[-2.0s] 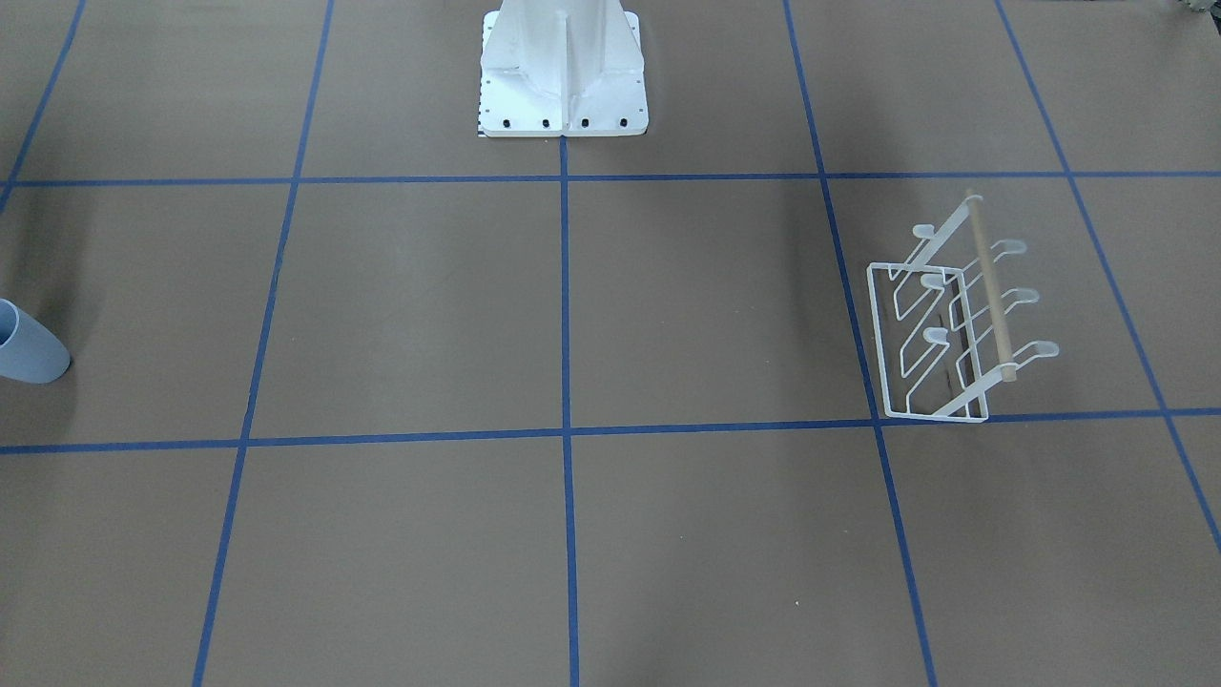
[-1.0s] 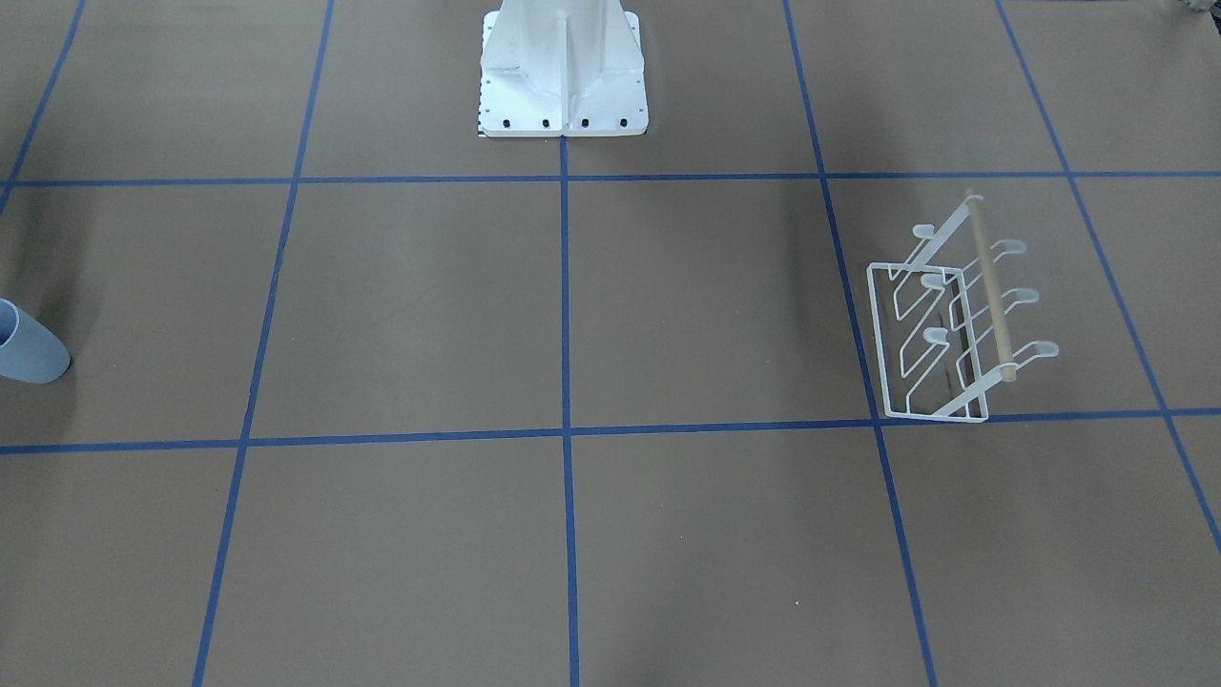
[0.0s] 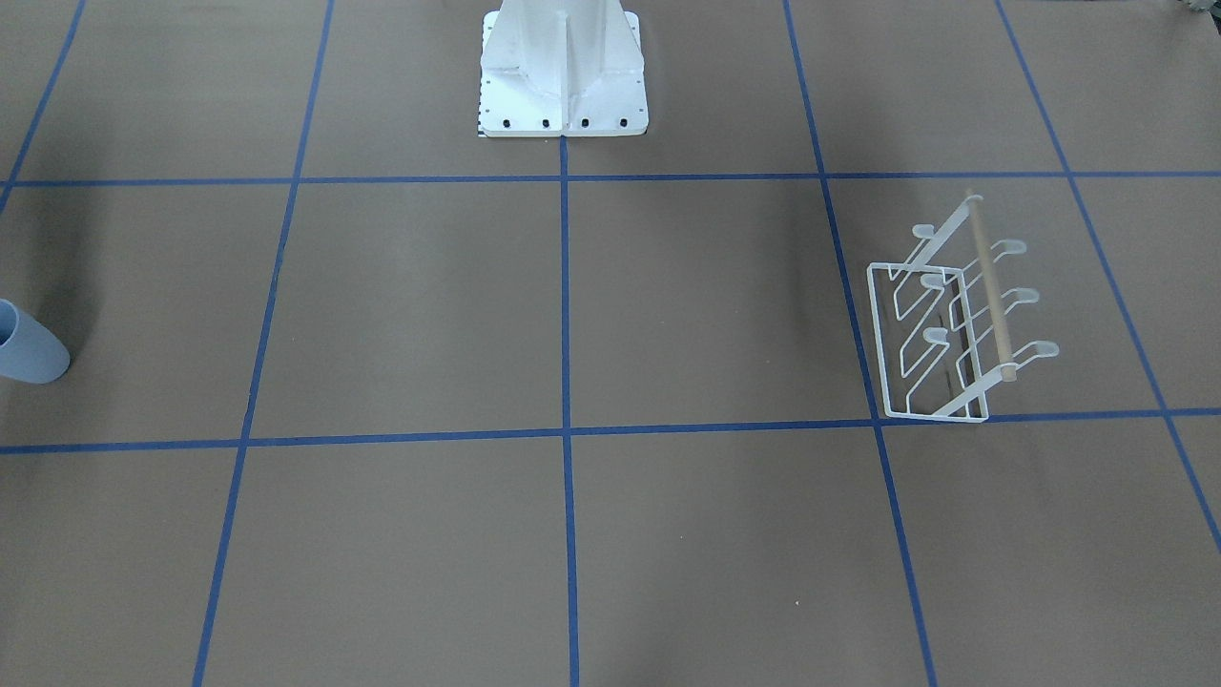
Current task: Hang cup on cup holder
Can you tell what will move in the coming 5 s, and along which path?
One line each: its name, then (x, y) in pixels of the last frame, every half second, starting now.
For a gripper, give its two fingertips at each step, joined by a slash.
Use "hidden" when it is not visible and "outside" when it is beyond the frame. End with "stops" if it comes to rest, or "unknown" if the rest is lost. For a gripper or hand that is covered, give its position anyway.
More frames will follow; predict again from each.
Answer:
light blue cup: (25, 342) (25, 342) (25, 342) (29, 341) (52, 335) (74, 330) (187, 308) (349, 276) (449, 164) (529, 61) (555, 2)
robot's left gripper: outside outside outside outside outside outside outside/(1219, 209) (1144, 241)/(1082, 224) (1027, 211)/(982, 173) (894, 136)/(874, 66) (770, 67)/outside
robot's right gripper: outside outside outside outside outside (22, 343)/(18, 344) (163, 320)/(159, 322) (371, 260)/(368, 262) (453, 174)/(451, 177) (506, 72)/(506, 76) (526, 15)/(526, 19)

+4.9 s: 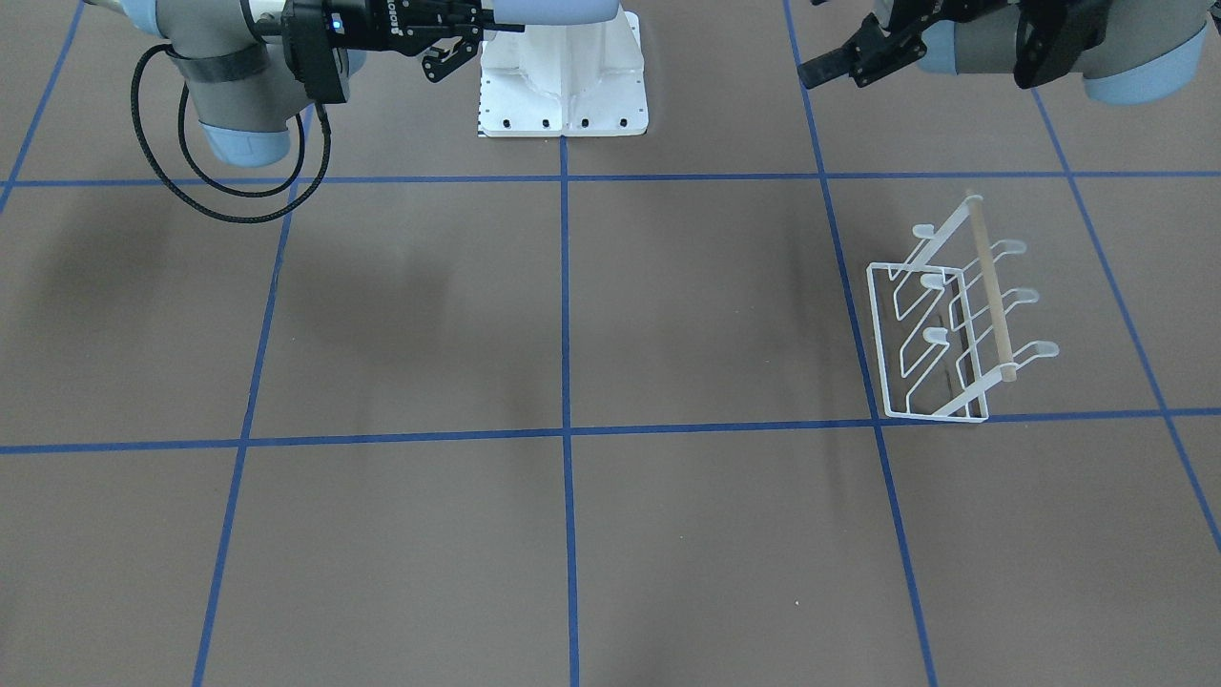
robot's left gripper: (784, 75)/outside (685, 34)/outside (640, 17)/outside outside outside outside outside outside outside outside (597, 10)/outside
robot's right gripper: (526, 19)/(526, 24) outside outside outside outside outside outside outside outside outside/(506, 57) (365, 121)/(360, 206)

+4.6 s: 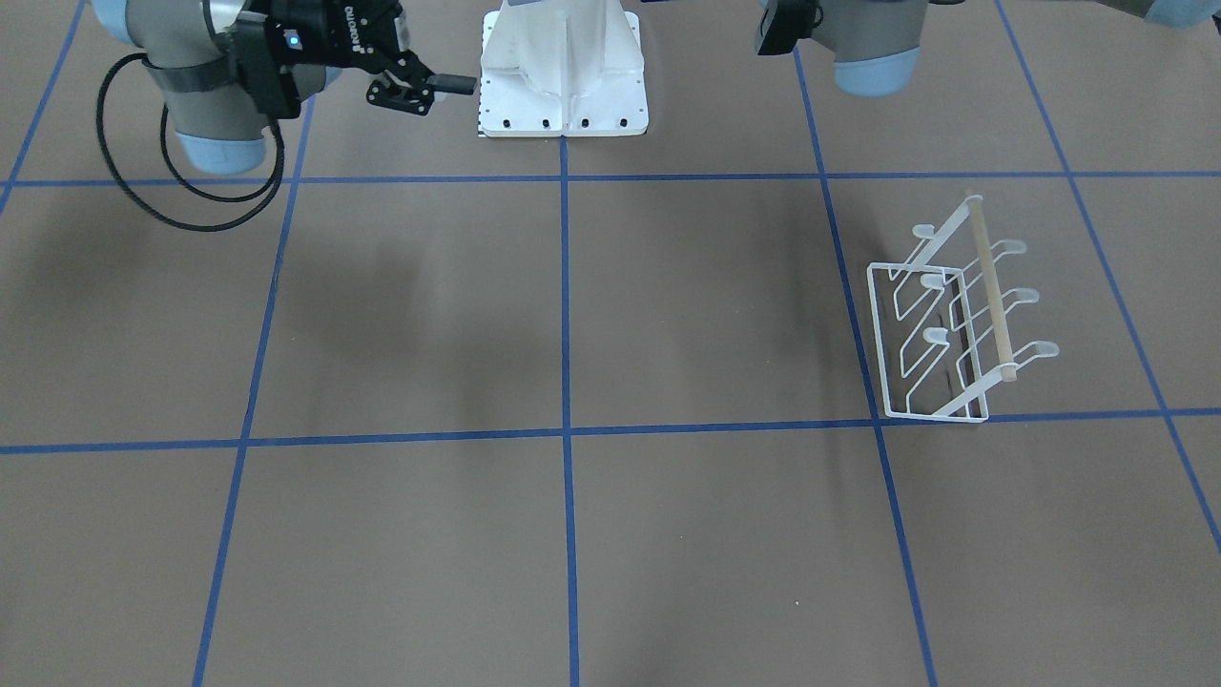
light blue cup: hidden hidden hidden (744, 179) (833, 223) (932, 272) (951, 299) (965, 326) (970, 340) (961, 337) (953, 334)
robot's left gripper: outside (610, 33)/outside (677, 119)/(650, 78) (790, 181)/(749, 152) (896, 229)/(842, 215) (974, 257)/(913, 251) (1003, 297)/(940, 296) (1012, 324)/(948, 326) (1010, 324)/(947, 326) (1008, 322)/(945, 324) (991, 320)/(930, 321)
robot's right gripper: outside/(476, 87) (320, 180)/(301, 260) (132, 379)/(47, 430) outside outside outside outside stops

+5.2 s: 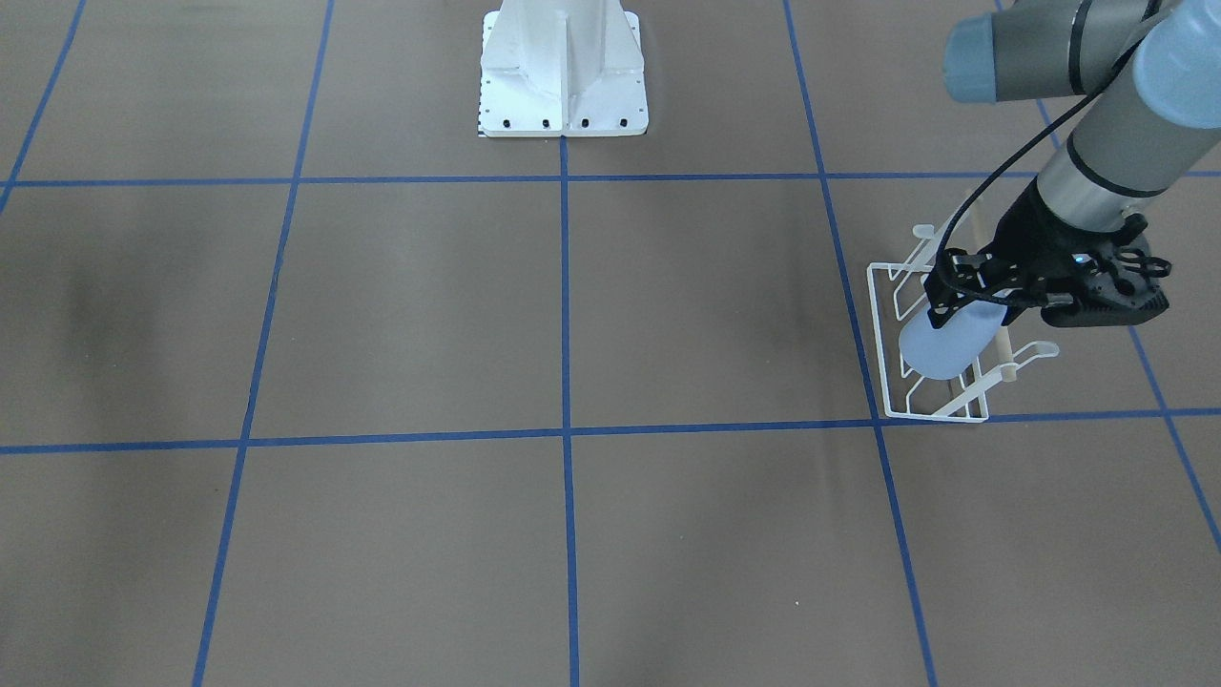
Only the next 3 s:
light blue cup: (952, 334) (928, 345) (904, 355) stops
robot's left gripper: (980, 321)/(920, 322) (979, 325)/(920, 327) (1020, 316)/(940, 314) (1147, 310)/(1060, 305) outside outside outside

